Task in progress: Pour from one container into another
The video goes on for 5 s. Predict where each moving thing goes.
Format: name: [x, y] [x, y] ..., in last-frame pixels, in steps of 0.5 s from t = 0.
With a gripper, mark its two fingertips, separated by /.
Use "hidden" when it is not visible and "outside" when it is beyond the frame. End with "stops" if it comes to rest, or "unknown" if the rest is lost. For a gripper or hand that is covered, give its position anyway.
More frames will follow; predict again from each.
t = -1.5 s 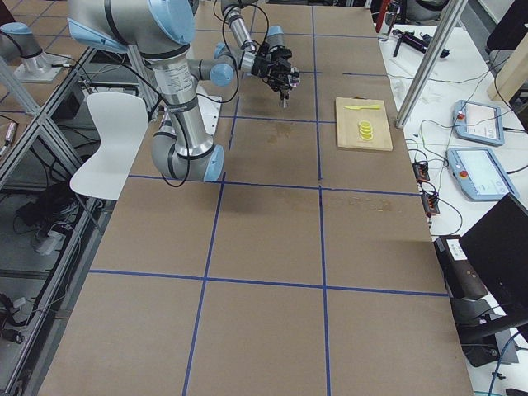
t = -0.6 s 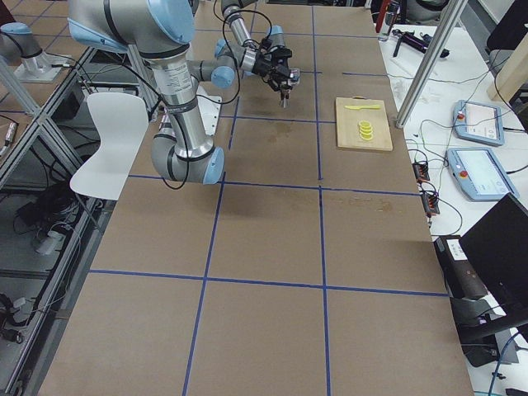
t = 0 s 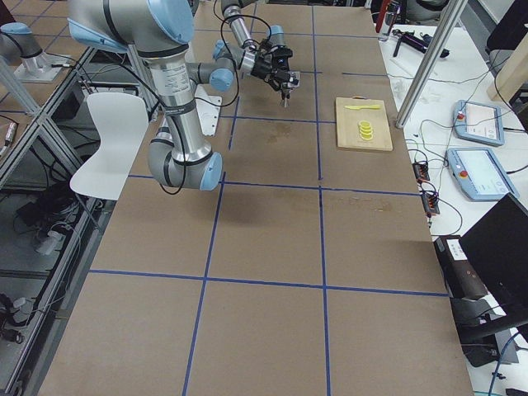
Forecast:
steel jigger: [285, 94] [288, 83] [291, 71] [294, 60] [293, 45] [293, 31] [289, 28] [281, 35] [276, 42] [275, 47] [273, 52]
robot's left gripper: [276, 111]/[271, 111] [279, 107]/[275, 108] [285, 94]/[281, 94] [282, 78]/[279, 79] [279, 60]/[276, 61] [282, 43]/[280, 44] [277, 47]/[276, 48] [268, 52]/[267, 54] [266, 60]/[265, 62] [265, 64]/[264, 66] [263, 68]/[262, 70]

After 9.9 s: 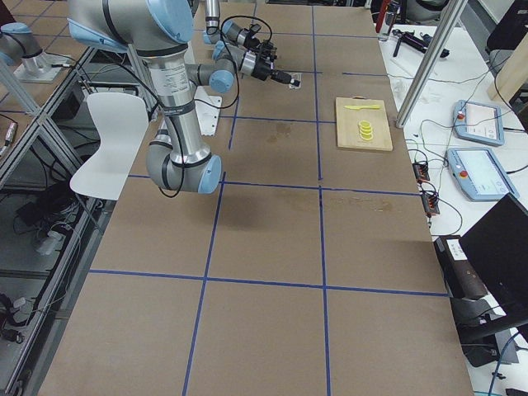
robot's left gripper: [263, 73]/[260, 76] [263, 73]/[260, 76] [264, 68]/[258, 75] [265, 63]/[259, 69] [266, 56]/[260, 62] [267, 48]/[260, 54] [271, 37]/[262, 44] [282, 35]/[272, 45] [294, 29]/[284, 40] [303, 18]/[294, 29] [302, 11]/[295, 22]

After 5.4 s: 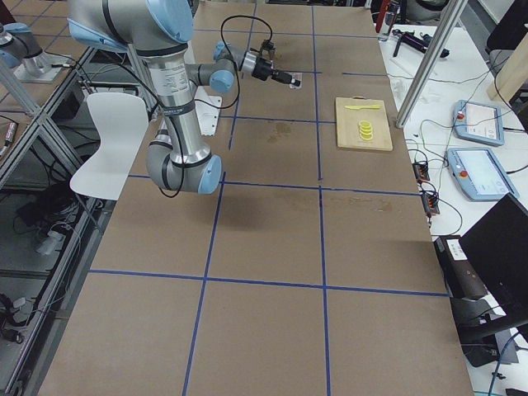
clear glass cup: [295, 81] [295, 81] [295, 81] [295, 87] [293, 99] [290, 120] [288, 140] [285, 156] [283, 172] [282, 176] [280, 179]
robot's left gripper: [301, 11]/[294, 22] [289, 20]/[285, 27] [283, 18]/[281, 23] [284, 14]/[284, 19] stops
robot's right gripper: [297, 85]/[300, 85] [297, 85]/[300, 85] [297, 85]/[300, 85] [297, 87]/[299, 87] [295, 100]/[297, 103] [292, 122]/[294, 127] [290, 140]/[291, 146] [288, 156]/[287, 163] [287, 171]/[286, 179] [285, 176]/[283, 184] [284, 178]/[282, 187]

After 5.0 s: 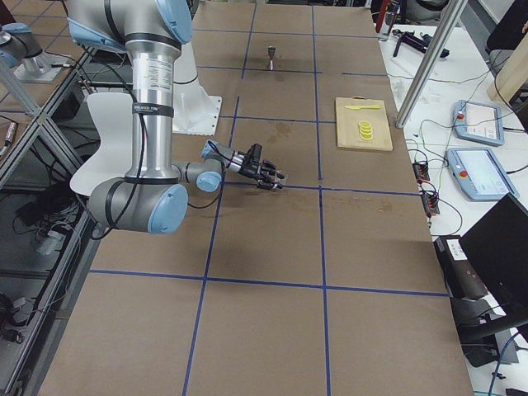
robot's right gripper: [284, 178]/[282, 187] [284, 180]/[282, 189] [284, 183]/[282, 192] [284, 183]/[282, 193] [282, 180]/[280, 195] [283, 177]/[279, 194] [284, 173]/[281, 189] [283, 177]/[281, 193] [284, 174]/[281, 190] [284, 166]/[282, 182] [290, 162]/[289, 178]

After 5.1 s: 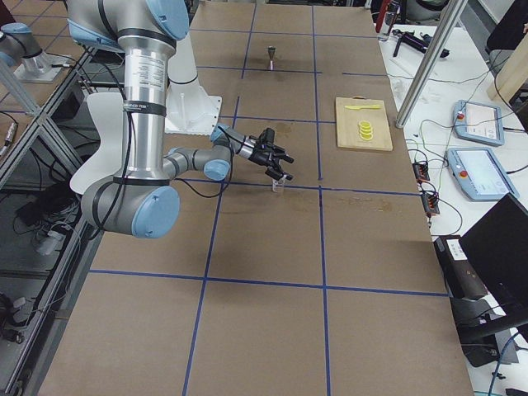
robot's right gripper: [293, 163]/[292, 178] [315, 167]/[318, 182] [324, 198]/[335, 217] [309, 230]/[321, 256] [284, 252]/[289, 281] [277, 255]/[280, 284] stops

